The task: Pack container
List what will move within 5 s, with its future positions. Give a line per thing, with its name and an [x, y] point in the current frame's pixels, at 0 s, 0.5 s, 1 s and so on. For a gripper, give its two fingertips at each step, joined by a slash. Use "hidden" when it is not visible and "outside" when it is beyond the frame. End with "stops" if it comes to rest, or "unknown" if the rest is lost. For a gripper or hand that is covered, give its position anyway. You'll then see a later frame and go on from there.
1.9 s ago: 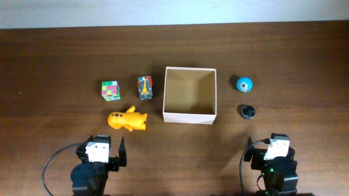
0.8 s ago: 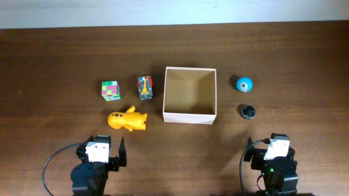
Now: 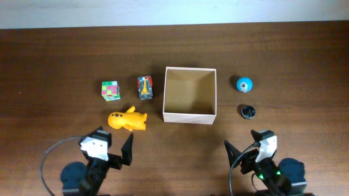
red and grey toy truck: [145, 88] [145, 88] [145, 88] [145, 88] [145, 88] [145, 88] [161, 69] hidden hidden [206, 91] [205, 94]
left gripper: [101, 126]/[132, 133] [91, 83]/[122, 88] [112, 59]/[141, 59] [128, 73]/[152, 73] [134, 87]/[158, 86] [136, 91]/[153, 90] [151, 74]/[167, 75] [170, 74]/[186, 76] [194, 87]/[210, 89] [196, 93]/[219, 93] [189, 93]/[212, 92]
right gripper: [225, 140]/[252, 130] [243, 109]/[268, 112] [263, 100]/[285, 103] [261, 100]/[286, 108] stops

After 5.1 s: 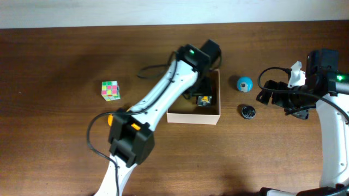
multicolored puzzle cube: [111, 91] [111, 91] [111, 91] [117, 86] [123, 81] [130, 77] [185, 82] hidden [181, 90] stops
left gripper: [187, 94]/[210, 91] [125, 73]/[149, 71] [98, 83]/[123, 82] [105, 81]/[127, 81] [112, 79]/[131, 80] [119, 78]/[135, 79] [174, 83]/[191, 86] [176, 89]/[193, 92] [174, 89]/[195, 92] [173, 83]/[195, 86] [177, 88]/[196, 92]

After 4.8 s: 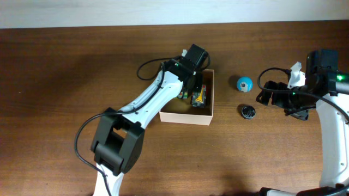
multicolored puzzle cube: [181, 90] hidden hidden hidden [168, 88] [168, 88] [168, 88] [168, 88] hidden hidden hidden
yellow rubber animal toy: hidden hidden [128, 120] [128, 120] [128, 120] [128, 120] [127, 122] [132, 112] [158, 101] [174, 101] [175, 103]
left gripper: [177, 87]/[198, 91] [176, 91]/[192, 94] [176, 93]/[190, 95] [178, 86]/[193, 89] [164, 81]/[183, 85] [136, 96]/[158, 100] [129, 116]/[149, 118] [130, 111]/[148, 110] [156, 102]/[173, 103] [172, 101]/[189, 104] [178, 93]/[198, 95]

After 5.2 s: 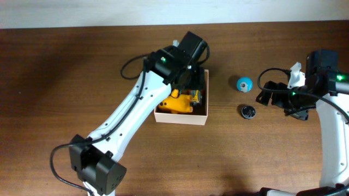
red and grey toy truck: [195, 94] [195, 94] [193, 99] [192, 101] [192, 101] [195, 99] stops
left gripper: [180, 85]/[202, 87] [181, 90]/[197, 93] [181, 93]/[196, 96] [181, 93]/[195, 96] [183, 99]/[196, 102] [186, 100]/[199, 103] [187, 100]/[200, 103] [180, 92]/[195, 96] [126, 93]/[143, 92] [110, 96]/[126, 93] [105, 100]/[121, 96]
right gripper: [260, 101]/[285, 108] [260, 101]/[285, 108] [260, 102]/[285, 109] [259, 102]/[285, 109] [259, 102]/[285, 109] [259, 102]/[285, 109] [259, 102]/[285, 109] [259, 102]/[285, 109] [246, 93]/[272, 99] [240, 88]/[263, 92] [236, 85]/[256, 88]

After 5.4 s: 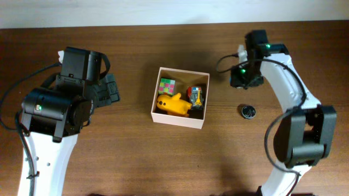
blue ball: [242, 82] [213, 86] [185, 91] [181, 92] [181, 92] [181, 92] [181, 92] [181, 92] [181, 92] [181, 93] hidden
small black round disc: [248, 112] hidden hidden hidden [248, 112] [248, 112] [248, 112] hidden hidden [188, 94] [187, 93]
right gripper: [233, 83]/[251, 84] [206, 86]/[223, 86] [178, 88]/[195, 89] [216, 92]/[237, 95] [242, 101]/[265, 107] [241, 109]/[259, 113] [242, 111]/[256, 113] [237, 102]/[251, 105] [196, 91]/[210, 95] [183, 92]/[197, 93] [175, 92]/[193, 93]

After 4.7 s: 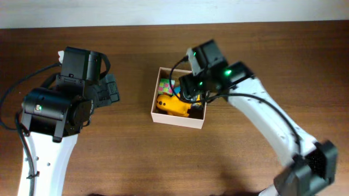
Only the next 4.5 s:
left gripper: [101, 102]/[118, 98] [101, 102]/[118, 98] [101, 102]/[118, 98] [101, 102]/[118, 98] [101, 102]/[118, 98] [101, 102]/[118, 98] [101, 102]/[118, 98] [101, 102]/[118, 98] [99, 103]/[118, 99] [91, 103]/[119, 103]
right gripper: [182, 93]/[195, 93] [171, 92]/[192, 93] [210, 98]/[239, 100] [267, 106]/[305, 109] [254, 135]/[291, 130] [243, 140]/[273, 135] [240, 143]/[268, 137] stops

